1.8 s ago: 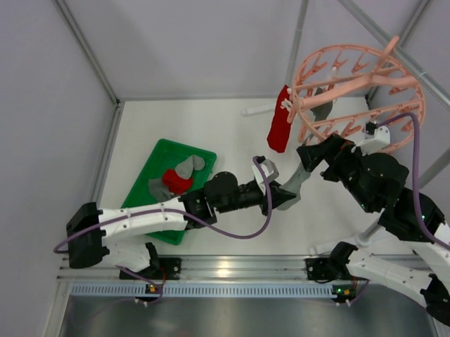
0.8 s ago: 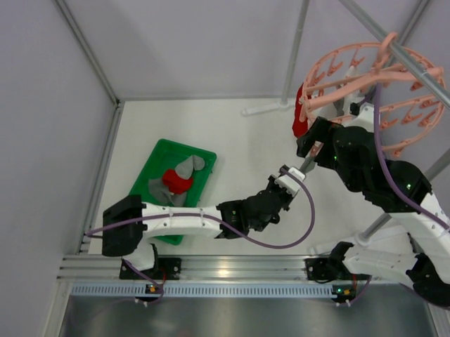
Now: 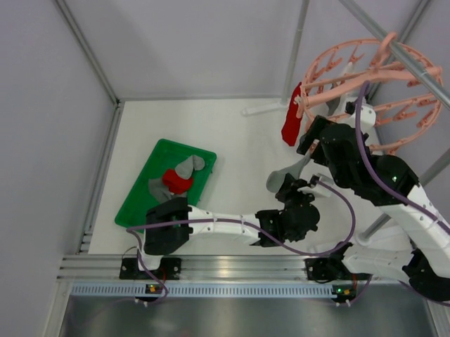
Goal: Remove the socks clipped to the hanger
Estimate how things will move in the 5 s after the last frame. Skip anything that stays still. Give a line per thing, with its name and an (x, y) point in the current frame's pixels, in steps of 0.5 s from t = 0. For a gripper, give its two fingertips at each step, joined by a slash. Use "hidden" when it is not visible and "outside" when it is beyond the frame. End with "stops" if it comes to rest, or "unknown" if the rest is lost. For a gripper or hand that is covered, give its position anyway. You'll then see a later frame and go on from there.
light grey sock: (290, 172) (284, 182) (257, 181) (210, 184) (184, 185) (192, 179) (191, 177) stops
red sock with white bear: (293, 115) (298, 117) (292, 116) (292, 117) (292, 119) (292, 117) (297, 112) (301, 111) (305, 110) (302, 109) (297, 110)
dark grey sock: (333, 103) hidden (328, 105) (329, 109) (328, 115) (328, 118) (334, 113) (334, 114) stops
white sock: (346, 93) (353, 95) (347, 101) (348, 105) (351, 110) (353, 114) stops
robot's left gripper: (288, 175)/(288, 175) (284, 177)/(284, 177) (269, 176)/(269, 176) (195, 153)/(195, 153) (158, 179)/(180, 169) (223, 136)/(242, 136) (262, 113)/(273, 116) (276, 103)/(278, 111) (310, 132)/(326, 141) (289, 116)/(313, 117) (274, 125)/(297, 125)
robot's right gripper: (303, 138)/(330, 147) (304, 134)/(326, 142) (303, 142)/(331, 150) (308, 153)/(338, 162) (313, 157)/(343, 164) (318, 160)/(347, 168) (317, 163)/(347, 171) (314, 164)/(344, 171) (315, 164)/(345, 171) (320, 164)/(349, 172) (321, 164)/(351, 173)

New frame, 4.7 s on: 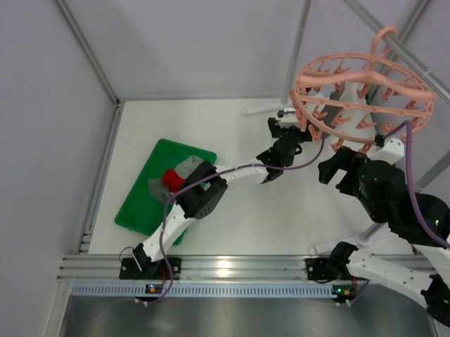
pink round clip hanger: (364, 95) (365, 96) (366, 97) (371, 96) (368, 94) (366, 91) (368, 91) (369, 92) (366, 91) (362, 88) (360, 87)
red sock with white bear: (301, 110) (294, 110) (285, 116) (284, 141) (281, 161) (284, 164) (287, 165) (287, 166) (284, 165) (280, 164) (280, 165)
dark grey sock: (332, 114) (330, 119) (329, 126) (324, 111) (325, 118) (325, 122) (324, 123) (323, 122) (322, 121) (320, 120) (319, 119)
white sock: (354, 113) (355, 114) (346, 114) (323, 116) (314, 114) (309, 114) (308, 115) (308, 116) (306, 114) (302, 112) (299, 112)
robot's left gripper: (282, 121)/(306, 122) (284, 122)/(287, 122) (267, 139)/(268, 139) (275, 171)/(277, 171) (271, 192)/(272, 192) (265, 195)/(267, 196) (274, 203)/(274, 203) (273, 204)/(273, 204) (270, 204)/(270, 204) (265, 199)/(265, 199) (266, 200)/(266, 200)
robot's right gripper: (321, 164)/(350, 172) (321, 164)/(350, 173) (317, 174)/(344, 174) (297, 179)/(318, 170) (281, 157)/(303, 151) (281, 143)/(306, 142) (293, 145)/(318, 146) (289, 142)/(313, 143) (288, 139)/(313, 141) (285, 138)/(310, 141) (282, 133)/(304, 136)

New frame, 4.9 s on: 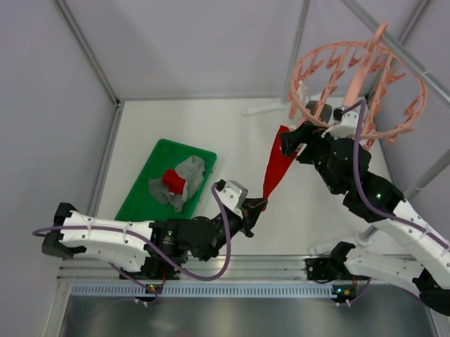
red sock with white bear: (279, 164) (286, 171) (288, 169) (291, 171) (289, 171) (289, 170) (289, 168) (288, 167) (285, 166) (284, 164) (290, 169)
dark grey sock: (319, 118) (320, 124) (316, 122) (324, 126) (319, 121) stops
white sock: (300, 111) (297, 119) (293, 118) (295, 119) (293, 118) (292, 119) (295, 117) (296, 118) (295, 116) (292, 116) (289, 120)
robot's left gripper: (266, 200)/(266, 200) (269, 203)/(269, 203) (274, 205)/(274, 205) (278, 207)/(278, 207) (278, 207)/(278, 207) (275, 206)/(275, 206) (274, 205)/(274, 205) (270, 207)/(270, 207) stops
robot's right gripper: (282, 133)/(305, 136) (289, 137)/(309, 142) (309, 137)/(325, 142) (304, 136)/(320, 139) (299, 131)/(312, 133) (308, 126)/(317, 128) (313, 123)/(313, 123) (309, 122)/(315, 124) (304, 122)/(309, 123) (305, 121)/(307, 121) (302, 118)/(317, 124)

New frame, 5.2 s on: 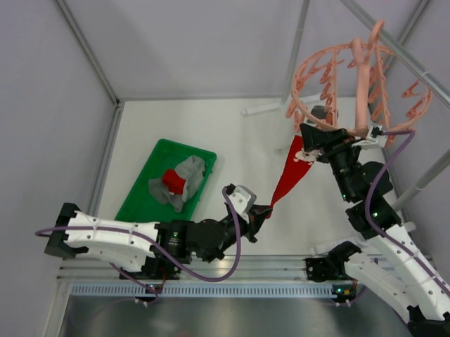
pink round clip hanger: (361, 86) (363, 83) (362, 86) (362, 86) (363, 88) (364, 88) (364, 88) (365, 88) (368, 88) (368, 87) (371, 86)
red sock with white bear: (294, 171) (301, 173) (310, 174) (312, 177) (316, 184) (317, 188) (317, 190) (318, 191) (320, 191) (321, 195) (319, 216)
dark grey sock: (321, 124) (317, 126) (320, 127) (318, 127) (321, 128) (323, 130) (323, 130) (323, 131) (326, 132) stops
white sock: (288, 123) (289, 127) (290, 129) (289, 130) (289, 131) (290, 131) (291, 131) (292, 131) stops
robot's left gripper: (271, 207)/(271, 207) (287, 210)/(287, 210) (301, 213)/(301, 213) (297, 204)/(311, 218) (268, 148)/(285, 167) (293, 137)/(303, 148) (310, 137)/(318, 149) (320, 133)/(330, 145) (326, 130)/(335, 139) (332, 131)/(337, 135) (333, 130)/(334, 131)
robot's right gripper: (304, 123)/(320, 130) (297, 151)/(314, 157) (297, 175)/(308, 179) (305, 188)/(305, 188) (305, 193)/(305, 193) (308, 194)/(308, 194) (309, 195)/(309, 195) (310, 196)/(311, 196) (311, 197)/(311, 197) stops

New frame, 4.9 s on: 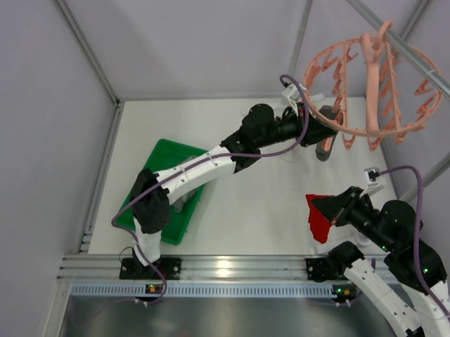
pink round clip hanger: (373, 86) (363, 88) stops
red sock with white bear: (320, 216) (316, 216) (287, 204) (223, 188) (183, 182) (184, 180) (182, 178) stops
dark grey sock: (326, 133) (319, 137) (321, 133) (322, 133) (319, 128) (318, 132) (323, 129) (322, 130) (322, 131) (320, 133) (324, 134)
robot's left gripper: (334, 130)/(335, 131) (301, 149)/(317, 157) (223, 134)/(243, 144) (188, 146)/(209, 153) (168, 144)/(186, 153) (169, 144)/(188, 153) (190, 147)/(212, 154) (240, 163)/(261, 174) (282, 163)/(294, 179) (299, 150)/(310, 163) (319, 145)/(326, 157)
robot's right gripper: (313, 199)/(313, 199) (310, 200)/(311, 200) (284, 193)/(285, 193) (205, 173)/(206, 173) (160, 176)/(174, 172) (193, 172)/(211, 169) (249, 179)/(270, 175) (281, 182)/(304, 182) (311, 196)/(328, 191) (326, 203)/(341, 196) (333, 205)/(348, 198)

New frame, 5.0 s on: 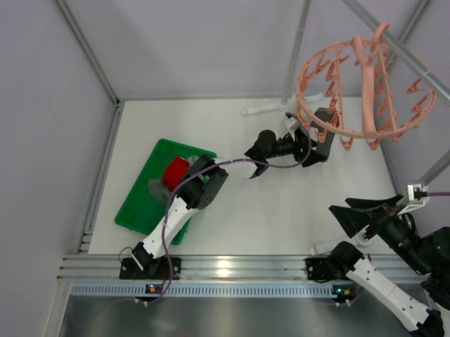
pink round clip hanger: (366, 88) (365, 89) (364, 90) (363, 90) (362, 91) (358, 92) (354, 93) (365, 94) stops
dark grey sock: (324, 134) (328, 138) (319, 142) (311, 147) (303, 152) (292, 155) (286, 159) (297, 164) (299, 166) (300, 162) (296, 156)
white sock: (292, 131) (291, 131) (289, 131) (287, 131) (285, 131) (283, 132) (281, 133) (285, 134) stops
robot's left gripper: (318, 145)/(325, 157) (325, 154)/(325, 154) (305, 156)/(305, 156) (308, 178)/(308, 178) (288, 177)/(288, 177) (271, 176)/(271, 176) (267, 188)/(267, 188) (278, 191)/(278, 191) (283, 194)/(283, 194) (285, 190)/(285, 190) (275, 178)/(275, 178)
robot's right gripper: (332, 205)/(348, 198) (330, 204)/(347, 199) (314, 194)/(333, 194) (320, 176)/(339, 178) (319, 173)/(339, 178) (308, 168)/(324, 172) (307, 164)/(321, 166) (291, 155)/(302, 154) (303, 138)/(317, 139) (298, 157)/(321, 158) (280, 189)/(299, 191)

